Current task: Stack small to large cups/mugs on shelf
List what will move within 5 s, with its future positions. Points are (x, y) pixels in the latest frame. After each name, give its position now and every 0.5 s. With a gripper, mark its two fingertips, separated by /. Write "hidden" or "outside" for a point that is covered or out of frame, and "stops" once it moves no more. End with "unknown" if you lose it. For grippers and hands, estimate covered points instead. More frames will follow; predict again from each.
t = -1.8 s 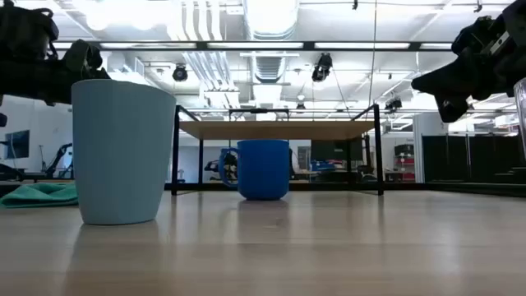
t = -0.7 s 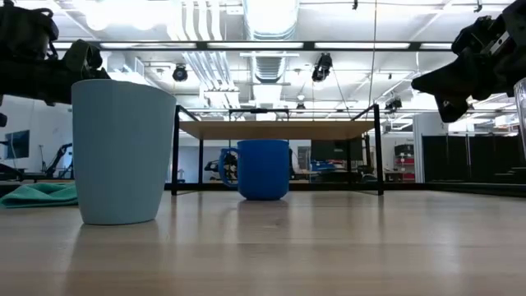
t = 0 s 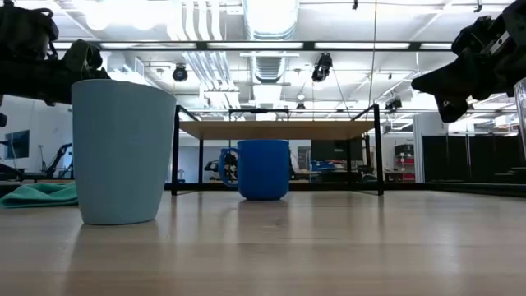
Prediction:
robot's left gripper: (145, 107)/(145, 107) (145, 107)/(145, 107) (145, 107)/(145, 107) (145, 107)/(145, 107) (145, 106)/(145, 106) (148, 69)/(148, 69) (145, 14)/(145, 14) outside outside outside (158, 3)/(158, 3)
robot's right gripper: (412, 84)/(412, 84) (412, 84)/(412, 84) (412, 84)/(412, 84) (412, 84)/(412, 84) (412, 84)/(412, 84) (412, 84)/(412, 84) (409, 76)/(409, 76) (417, 14)/(417, 14) (408, 30)/(408, 30) (400, 45)/(400, 45) (398, 51)/(398, 51)

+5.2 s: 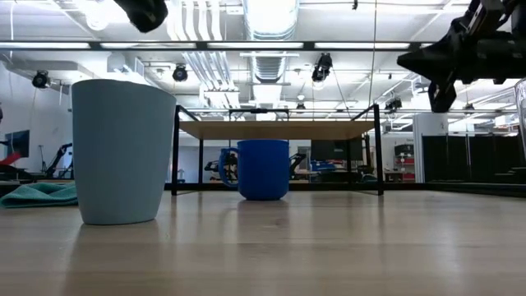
light blue cup: (122, 151) (122, 151) (122, 151) (122, 151) (122, 151) (122, 151) (122, 151) (117, 144) (121, 121) (171, 48) (220, 30)
robot's left gripper: (146, 8)/(146, 8) (146, 53)/(146, 53) (134, 57)/(134, 57) (146, 83)/(141, 74) (152, 96)/(145, 81) (159, 107)/(153, 94) (158, 107)/(150, 94) (144, 128)/(135, 117) (140, 118)/(140, 118) (188, 35)/(188, 35) (212, 34)/(212, 34)

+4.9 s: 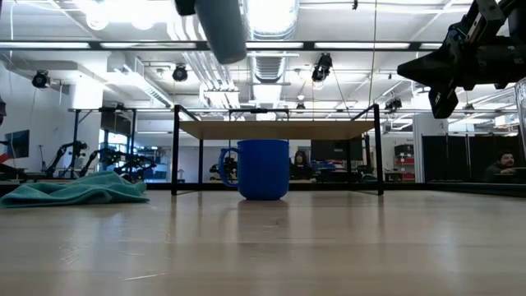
light blue cup: (220, 25) (218, 51) (216, 77) (215, 90) (215, 96) (215, 101) stops
robot's left gripper: (216, 21)/(216, 21) (206, 57)/(206, 57) (214, 80)/(214, 80) (205, 77)/(205, 77) (209, 90)/(209, 90) (211, 90)/(211, 90) (215, 86)/(217, 84) (219, 47)/(221, 42) (228, 16)/(227, 8) (220, 46)/(218, 38) (225, 71)/(225, 63)
robot's right gripper: (397, 71)/(397, 71) (397, 71)/(397, 71) (397, 76)/(397, 76) (398, 86)/(398, 86) (398, 86)/(398, 86) (398, 86)/(398, 86) (398, 86)/(398, 86) (397, 85)/(397, 85) (396, 75)/(396, 75) (400, 52)/(399, 52) (398, 8)/(398, 8)

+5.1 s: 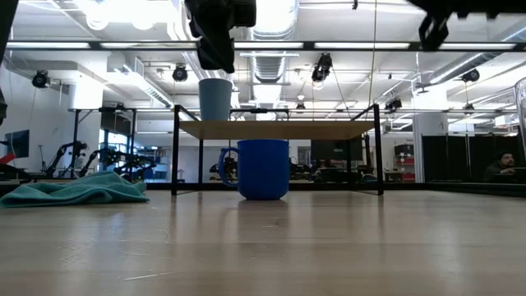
dark blue mug: (259, 169) (259, 169) (259, 169) (259, 169) (259, 169) (259, 169) (259, 169) (258, 169) (258, 169) (258, 169) (274, 150)
robot's left gripper: (227, 69)/(226, 61) (229, 69)/(229, 61) (242, 80)/(242, 72) (229, 96)/(229, 89) (225, 93)/(224, 85) (208, 127)/(209, 122) (222, 135)/(225, 132) (229, 136)/(233, 133) (227, 150)/(231, 148) (226, 156)/(229, 155) (243, 139)/(245, 138)

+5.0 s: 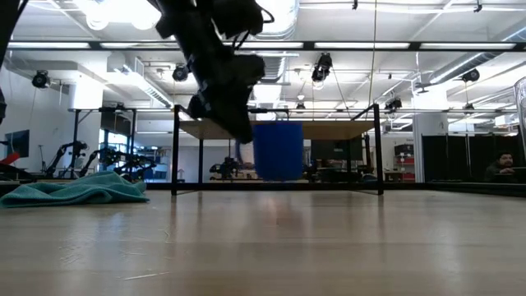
dark blue mug: (274, 150) (298, 83) (285, 83) (272, 84) (265, 87) (262, 92) (261, 95) (261, 97) (260, 99) (266, 98) (272, 96)
robot's left gripper: (243, 139)/(245, 138) (276, 77)/(279, 75) (265, 41)/(268, 39) (260, 68)/(263, 67) (253, 75)/(256, 73) (250, 79)/(253, 78) (251, 81)/(255, 79) (247, 84)/(250, 82) (246, 86)/(250, 84) (247, 86)/(250, 84) (255, 84)/(258, 82)
robot's right gripper: outside outside (404, 3)/(399, 10) (398, 3)/(392, 9) outside/(383, 5) outside/(375, 2) outside/(374, 2) outside/(374, 2) outside/(373, 1) outside outside

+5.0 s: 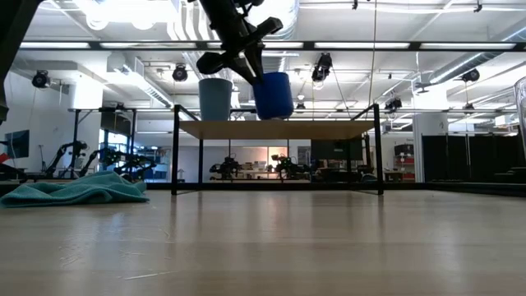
clear glass mug: (522, 127) (522, 127) (522, 127) (522, 127) (522, 127) (522, 127) (522, 127) (522, 127) (522, 127) (519, 137) (516, 148)
robot's left gripper: (255, 84)/(259, 82) (254, 88)/(257, 86) (254, 86)/(258, 84) (250, 88)/(257, 83) (255, 76)/(263, 70) (271, 22)/(277, 11) outside outside outside outside outside
robot's right gripper: outside outside outside outside/(359, 5) outside/(359, 5) (378, 3)/(371, 9) (421, 2)/(411, 14) (453, 15)/(448, 32) outside outside outside

